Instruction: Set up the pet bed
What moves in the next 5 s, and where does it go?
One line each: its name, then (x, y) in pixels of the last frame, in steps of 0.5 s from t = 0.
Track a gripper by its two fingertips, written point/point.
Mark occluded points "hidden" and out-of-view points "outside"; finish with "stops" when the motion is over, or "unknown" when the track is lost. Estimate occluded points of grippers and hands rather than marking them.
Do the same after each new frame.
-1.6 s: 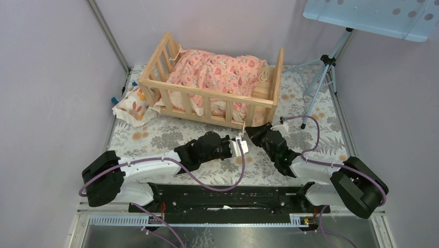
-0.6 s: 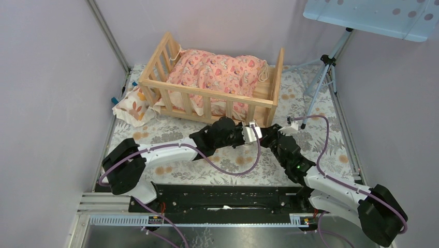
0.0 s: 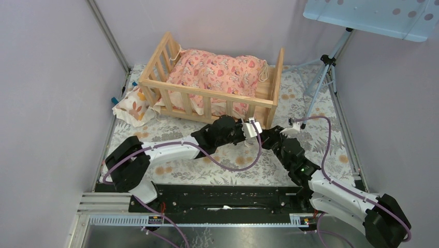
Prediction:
robot's right gripper: (255, 129)/(255, 129) (254, 130)/(255, 130) (255, 130)/(255, 130) (254, 132)/(254, 132) (254, 132)/(255, 132) (255, 130)/(262, 132) (266, 134)/(268, 135) (264, 132)/(266, 133) (259, 131)/(261, 132) (256, 129)/(260, 130) (252, 128)/(256, 130)

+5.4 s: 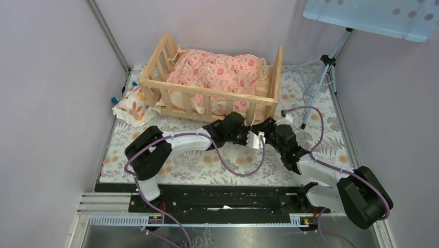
robot's left gripper: (251, 135)/(251, 135) (251, 134)/(251, 134) (251, 133)/(251, 133) (251, 131)/(251, 134) (252, 127)/(252, 132) (246, 129)/(248, 140) (246, 130)/(250, 145) (249, 132)/(255, 145) (252, 134)/(256, 140) stops
robot's right gripper: (250, 126)/(255, 128) (252, 127)/(255, 129) (255, 128)/(255, 128) (258, 129)/(258, 129) (259, 131)/(259, 131) (264, 135)/(264, 135) (266, 139)/(266, 139) (267, 140)/(267, 140) (268, 142)/(268, 142) (268, 145)/(268, 145) (270, 139)/(272, 141)

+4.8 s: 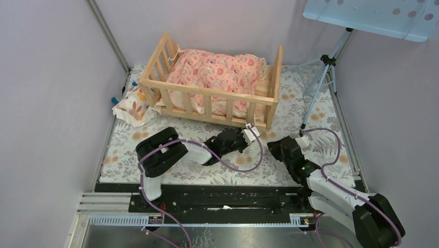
robot's left gripper: (253, 137)/(254, 139) (253, 136)/(254, 138) (254, 134)/(255, 136) (254, 133)/(255, 135) (254, 133)/(255, 135) (254, 132)/(255, 134) (246, 132)/(247, 133) (237, 128)/(237, 128) (226, 124)/(226, 124) (222, 120)/(223, 120) (214, 119)/(221, 126)
robot's right gripper: (269, 143)/(270, 143) (271, 138)/(275, 141) (263, 138)/(274, 139) (257, 139)/(267, 138) (256, 134)/(264, 134) (259, 136)/(259, 136) (265, 130)/(265, 130) (272, 133)/(272, 133) (276, 133)/(276, 133) (280, 133)/(280, 133) (280, 130)/(287, 133)

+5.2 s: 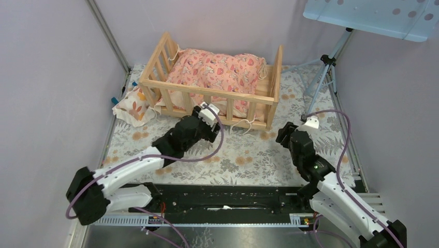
wooden slatted pet bed frame: (213, 85) (213, 85) (213, 85) (213, 85) (209, 87) (199, 92) (198, 107) (199, 109) stops
pink patterned cushion with ties: (212, 81) (212, 81) (212, 81) (212, 81) (209, 83) (202, 88) (200, 102) (202, 105) stops
robot's left gripper: (207, 116)/(219, 126) (213, 62)/(234, 66) (261, 81)/(279, 87) (273, 87)/(287, 92) (275, 92)/(285, 95) (243, 115)/(249, 120) (213, 148)/(215, 155) (204, 138)/(212, 151) (141, 93)/(161, 89) (148, 87)/(167, 80) (146, 93)/(160, 86)
robot's right gripper: (280, 129)/(291, 133) (294, 115)/(308, 120) (312, 118)/(327, 125) (312, 124)/(327, 131) (311, 125)/(327, 131) (303, 120)/(320, 125) (292, 115)/(309, 119) (288, 114)/(306, 117) (283, 118)/(300, 121) (282, 119)/(300, 121) (279, 122)/(297, 124)

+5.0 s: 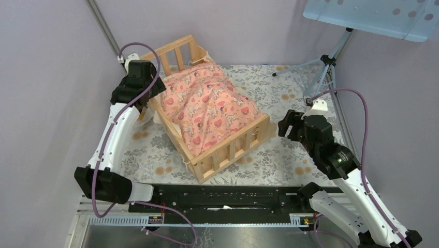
wooden slatted pet bed frame: (200, 110) (201, 112) (203, 114) (206, 112) (213, 111) (214, 109) (215, 108) (215, 108) (218, 105) (224, 96) (224, 93)
pink patterned cushion with ties: (205, 107) (206, 108) (207, 111) (211, 110) (221, 111) (224, 110) (225, 110) (225, 110) (227, 107) (231, 98) (231, 95)
robot's left gripper: (145, 93)/(159, 86) (148, 93)/(153, 91) (151, 88)/(156, 87) (163, 77)/(168, 76) (186, 65)/(191, 66) (190, 50)/(203, 56) (144, 64)/(165, 64) (137, 114)/(158, 110) (148, 112)/(155, 112) (151, 84)/(159, 84) (142, 76)/(160, 75)
robot's right gripper: (279, 122)/(297, 124) (279, 122)/(296, 124) (285, 123)/(302, 125) (287, 124)/(305, 126) (287, 125)/(305, 127) (284, 126)/(302, 129) (258, 133)/(276, 133) (252, 131)/(269, 131) (253, 132)/(270, 131) (253, 133)/(270, 131) (240, 130)/(255, 130)

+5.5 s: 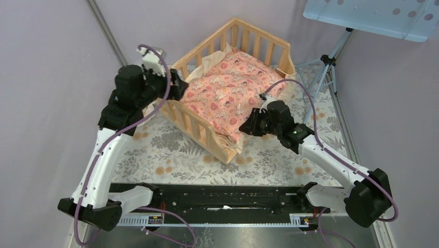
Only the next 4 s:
robot's left gripper: (172, 79)/(188, 83) (220, 98)/(233, 107) (235, 108)/(243, 116) (240, 122)/(245, 129) (242, 131)/(242, 132) (239, 130)/(239, 130) (234, 116)/(234, 116) (224, 111)/(224, 111) (213, 93)/(213, 94)
robot's right gripper: (240, 128)/(242, 128) (247, 111)/(248, 111) (248, 98)/(249, 98) (249, 98)/(249, 98) (250, 98)/(251, 98) (260, 104)/(267, 106) (248, 130)/(252, 130) (244, 133)/(251, 133) (242, 132)/(250, 130)

